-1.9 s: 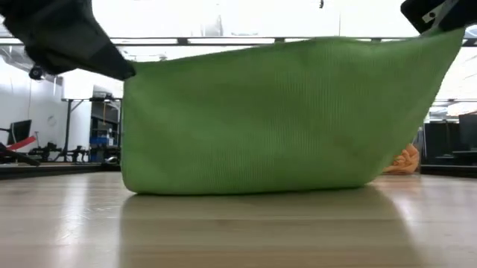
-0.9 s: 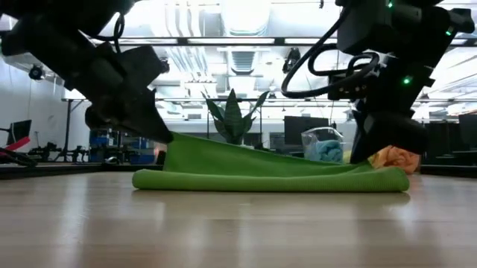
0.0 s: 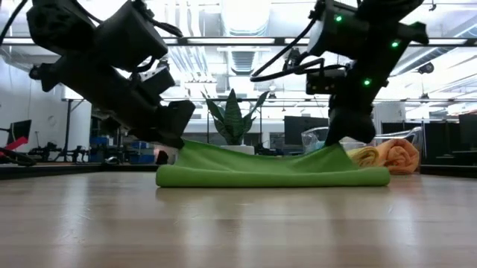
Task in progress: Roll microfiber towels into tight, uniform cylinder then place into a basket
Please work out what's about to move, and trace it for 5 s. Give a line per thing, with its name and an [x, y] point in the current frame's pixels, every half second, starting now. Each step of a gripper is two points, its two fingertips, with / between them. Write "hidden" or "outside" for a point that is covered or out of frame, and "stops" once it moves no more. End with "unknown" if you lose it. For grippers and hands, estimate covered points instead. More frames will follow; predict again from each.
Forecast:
green microfiber towel: [270, 170] [266, 168] [267, 172] [267, 175] [261, 172] [256, 170] [260, 175] stops
robot's left gripper: [182, 147]/[182, 147] [177, 159]/[177, 159] [185, 160]/[185, 160] [186, 159]/[186, 160] [187, 145]/[196, 150] [185, 115]/[198, 119] [184, 151]/[196, 157] [195, 121]/[206, 123] [187, 132]/[185, 131] [201, 147]/[201, 147] [192, 165]/[192, 165]
robot's right gripper: [328, 143]/[328, 143] [320, 142]/[320, 142] [323, 158]/[323, 157] [321, 159]/[322, 158] [318, 144]/[322, 137] [312, 116]/[317, 111] [312, 114]/[318, 109] [312, 114]/[318, 110] [328, 116]/[333, 113] [331, 155]/[331, 155] [326, 174]/[326, 174]

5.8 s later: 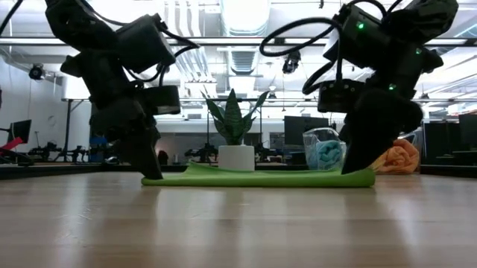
green microfiber towel: [259, 178] [269, 179] [279, 179] [289, 179] [289, 179] [289, 179] [289, 179] [286, 179] stops
robot's left gripper: [149, 192]/[149, 192] [150, 186]/[150, 186] [157, 172]/[157, 172] [169, 159]/[169, 159] [190, 142]/[190, 142] [193, 161]/[186, 161] [180, 176]/[172, 178] [179, 187]/[171, 193] [159, 192]/[159, 192] stops
robot's right gripper: [345, 184]/[345, 184] [367, 188]/[367, 188] [372, 189]/[372, 189] [368, 173]/[368, 173] [345, 148]/[345, 148] [360, 140]/[360, 140] [368, 143]/[368, 143] [368, 143]/[368, 143] [385, 156]/[383, 156] [405, 170]/[386, 168] [416, 195]/[396, 190]

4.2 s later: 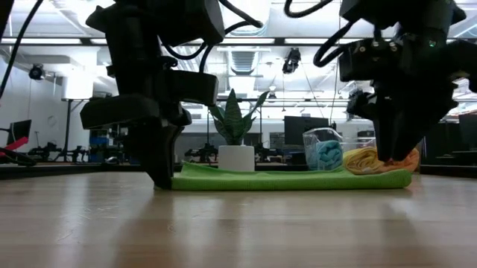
green microfiber towel: [285, 179] [285, 179] [283, 180] [286, 176] [294, 168] [294, 168] [292, 169] [293, 172] stops
robot's left gripper: [159, 192]/[159, 192] [158, 192]/[158, 192] [150, 196]/[150, 196] [125, 192]/[125, 192] [156, 159]/[156, 159] [189, 145]/[189, 145] [192, 153]/[192, 153] [192, 164]/[192, 164] [197, 161]/[197, 161] [198, 154]/[200, 159] [208, 129]/[211, 133]
robot's right gripper: [396, 159]/[385, 160] [413, 190]/[393, 186] [412, 195]/[403, 193] [455, 167]/[454, 167] [425, 156]/[424, 156] [396, 160]/[396, 160] [391, 166]/[391, 166] [389, 166]/[389, 166] [380, 163]/[380, 163] [369, 158]/[369, 154] [368, 154]/[369, 145]

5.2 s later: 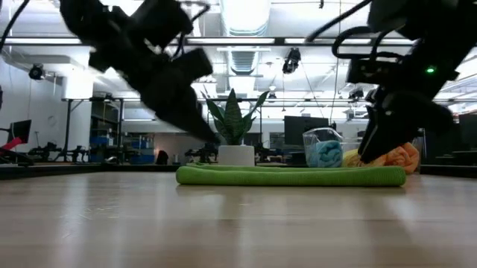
green microfiber towel: [291, 176] [283, 176] [274, 177] [265, 177] [253, 177] [255, 177] [256, 177] [256, 177] [255, 177] [257, 177] [259, 177]
robot's left gripper: [222, 140]/[221, 138] [240, 160]/[240, 160] [254, 186]/[254, 186] [233, 190]/[233, 190] [215, 187]/[215, 187] [220, 182]/[220, 182] [222, 181]/[222, 181] [224, 181]/[224, 181] [223, 182]/[223, 182] [225, 181]/[225, 181] [266, 138]/[266, 138]
robot's right gripper: [362, 160]/[360, 153] [355, 138]/[355, 138] [385, 139]/[385, 139] [380, 146]/[381, 146] [352, 155]/[366, 169] [328, 172]/[346, 185] [349, 180]/[354, 182] [343, 177]/[349, 181] [332, 171]/[347, 179] [350, 181]/[350, 181] [351, 182]/[351, 182]

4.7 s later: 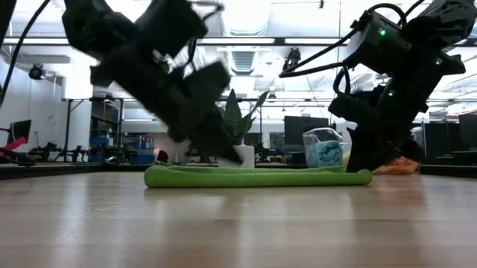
green microfiber towel: [258, 177] [260, 177] [261, 175] [258, 170] [252, 170] [249, 171] [247, 169] [250, 169] [263, 176] stops
robot's left gripper: [238, 167]/[238, 167] [279, 150]/[279, 150] [290, 181]/[290, 181] [288, 184]/[288, 184] stops
robot's right gripper: [351, 182]/[351, 182] [351, 182]/[351, 182] [347, 171]/[347, 171] [326, 138]/[326, 138] [295, 132]/[295, 132] [273, 151]/[273, 151] [269, 136]/[273, 140] [273, 97]/[270, 105] [337, 117]/[333, 116] [399, 157]/[409, 162] [376, 165]/[387, 169]

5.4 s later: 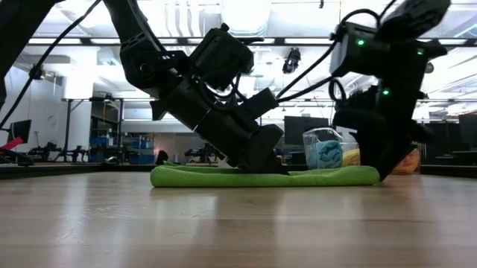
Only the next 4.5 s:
green microfiber towel: [263, 176] [264, 176] [263, 176] [262, 176] [260, 172] [250, 170] [246, 173] stops
robot's left gripper: [286, 186]/[286, 186] [285, 186]/[285, 186] [285, 186]/[285, 186] [283, 180]/[283, 180] [271, 160]/[271, 160] [239, 166]/[239, 166] [237, 167]/[237, 167] [238, 166]/[238, 166] [239, 150]/[239, 150] [290, 109]/[290, 109]
robot's right gripper: [367, 182]/[378, 182] [353, 170]/[364, 172] [359, 186]/[365, 186] [358, 178]/[358, 178] [337, 149]/[337, 149] [309, 136]/[309, 136] [287, 153]/[287, 154] [273, 154]/[278, 156] [273, 139]/[282, 143] [327, 132]/[329, 133]

